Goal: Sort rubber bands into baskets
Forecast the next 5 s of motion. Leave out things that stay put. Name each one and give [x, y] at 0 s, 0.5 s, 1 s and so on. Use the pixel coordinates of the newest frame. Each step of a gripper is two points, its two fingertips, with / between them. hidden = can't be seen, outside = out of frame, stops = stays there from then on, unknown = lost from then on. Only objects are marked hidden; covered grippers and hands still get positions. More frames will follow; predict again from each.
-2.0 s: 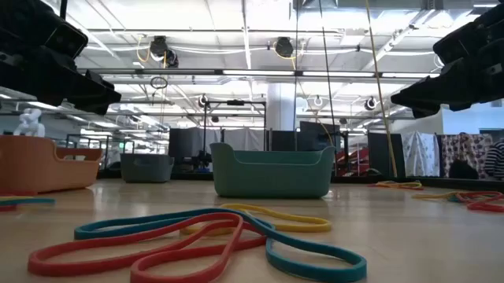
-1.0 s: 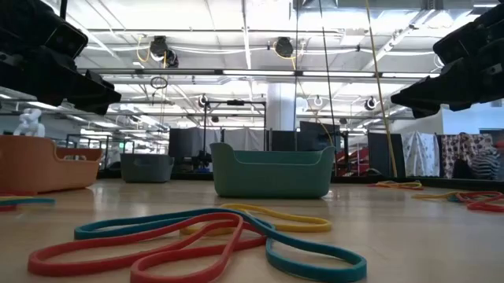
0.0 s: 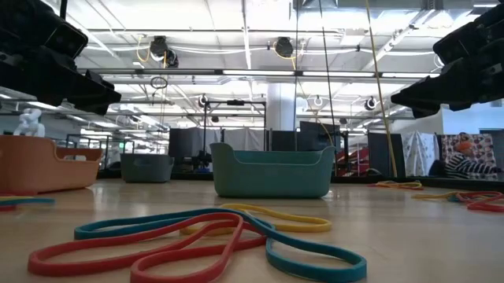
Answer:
robot's left gripper: [118, 99]/[101, 92] [118, 99]/[101, 92] [118, 99]/[101, 92] [118, 99]/[101, 92] [122, 96]/[107, 89] [136, 42]/[125, 26] [137, 41]/[126, 26] [149, 41]/[134, 22] [130, 18]/outside [151, 156]/[107, 145] [173, 221]/[132, 225]
robot's right gripper: [401, 96]/[392, 101] [401, 96]/[392, 101] [401, 96]/[392, 101] [400, 96]/[392, 100] [387, 69]/[382, 77] [391, 37]/[383, 48] [356, 54]/[351, 63] [323, 36]/[313, 47] [319, 2]/[304, 24] outside outside

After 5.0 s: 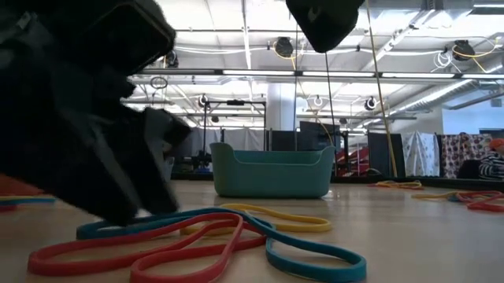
teal rubber band: [221, 241] [205, 189] [189, 137] [196, 70] [245, 115] [249, 138] [256, 151] [258, 167] [260, 172] stops
red rubber band: [153, 247] [139, 248] [125, 249] [117, 250] stops
robot's left gripper: [173, 221]/[132, 225] [172, 236]/[143, 241] [125, 127]/[122, 126] [198, 25]/[197, 24] [245, 81]/[244, 80] [251, 108]/[251, 108] [255, 120]/[255, 120] [252, 124]/[252, 121] [250, 125]/[252, 124] [283, 152]/[287, 151] [275, 161]/[278, 161]
robot's right gripper: outside outside outside outside/[249, 13] [251, 50]/[252, 63] [300, 96]/[303, 94] [314, 112]/[314, 107] [307, 127]/[306, 122] [329, 134]/[329, 127] [371, 134]/[372, 130] [374, 122]/[377, 120]

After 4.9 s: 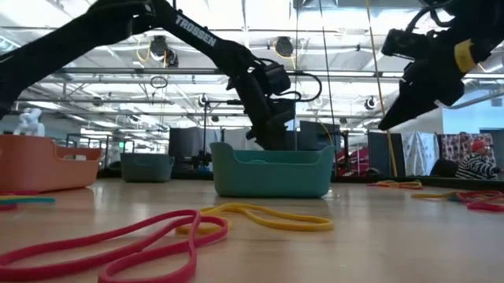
teal rubber band: hidden hidden hidden hidden hidden hidden [261, 142] [258, 141] [252, 141] [255, 127] [261, 93]
robot's left gripper: [279, 161]/[283, 160] [253, 141]/[255, 139] [211, 125]/[210, 120] [208, 109]/[206, 103] [210, 106]/[208, 100] [214, 101]/[212, 94] [243, 108]/[241, 106] [253, 122]/[253, 122] [252, 126]/[252, 126] [257, 113]/[257, 112] [266, 52]/[265, 51]
robot's right gripper: [380, 128]/[381, 125] [325, 137]/[329, 135] [293, 157]/[297, 157] [283, 182]/[287, 181] [297, 188]/[298, 188] [287, 154]/[287, 154] [263, 115]/[263, 115] [258, 109]/[258, 109] [258, 110]/[259, 110] [280, 130]/[283, 134] [315, 136]/[316, 137]

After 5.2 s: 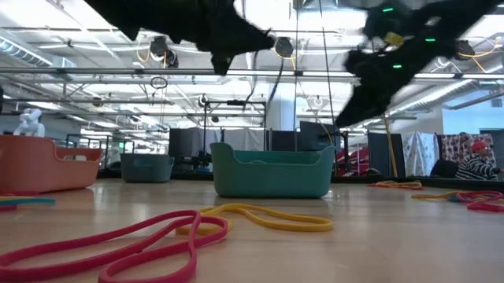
teal rubber band: [263, 77] [274, 116] [273, 141] hidden hidden hidden hidden hidden hidden hidden hidden
teal rubber band: [22, 202] [22, 202] [22, 202] [22, 202] [22, 202] [22, 202] [22, 202] [22, 202] [23, 204] [26, 194] [22, 134]
red rubber band: [9, 202] [9, 202] [9, 202] [9, 202] [9, 202] [9, 202] [9, 202] [9, 202] [9, 204] [9, 202] [14, 184]
yellow rubber band: [13, 198] [13, 198] [13, 198] [13, 198] [13, 198] [13, 198] [13, 198] [13, 198] [13, 200] [13, 197] [18, 180]
robot's left gripper: [275, 41]/[275, 40] [282, 84]/[282, 84] [274, 120]/[274, 120] [266, 125]/[268, 122] [170, 106]/[160, 87] [65, 129]/[36, 114] [62, 184]/[34, 185] [69, 197]/[41, 200] [49, 209]/[28, 211] [56, 177]/[54, 177] [40, 87]/[39, 86]
robot's right gripper: [340, 125]/[344, 128] [351, 93]/[353, 101] [351, 67]/[348, 79] [355, 45]/[349, 59] [363, 30]/[354, 47] [363, 3]/[351, 23] [355, 5]/[343, 24] [355, 4]/[343, 23] outside/[337, 5] outside/[310, 17] [320, 5]/[306, 25]

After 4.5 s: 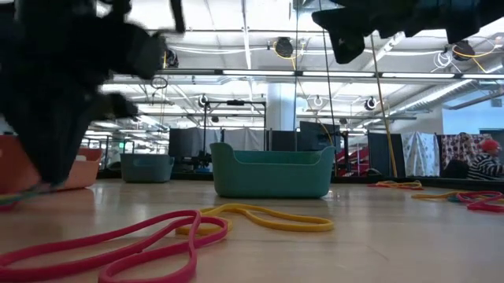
teal rubber band: [26, 194] [22, 134] [17, 75] hidden hidden hidden hidden hidden hidden hidden hidden
red rubber band: [9, 202] [14, 184] [20, 166] hidden hidden hidden hidden hidden hidden [7, 177] [8, 195]
yellow rubber band: [13, 197] [18, 180] [23, 163] hidden hidden hidden hidden [12, 200] stops
robot's left gripper: [56, 177]/[54, 177] [40, 87]/[39, 86] outside outside outside outside outside outside outside outside outside
robot's right gripper: outside/[310, 17] [320, 5]/[306, 25] stops

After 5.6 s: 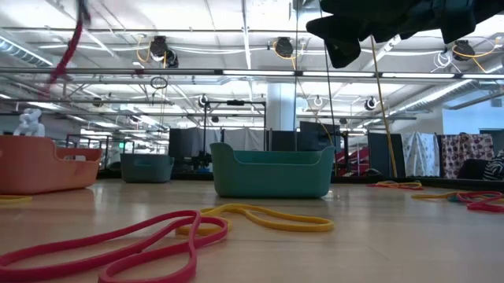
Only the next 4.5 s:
teal rubber band: [82, 6] [51, 77] [20, 148] [3, 150] [8, 48] hidden hidden hidden hidden [13, 160]
red rubber band: [66, 53] [48, 108] [30, 162] [19, 185] [18, 161] [13, 156] [7, 156] [2, 156] [11, 173] [18, 186]
robot's left gripper: outside outside [2, 35]/[1, 33] outside outside outside outside outside outside outside

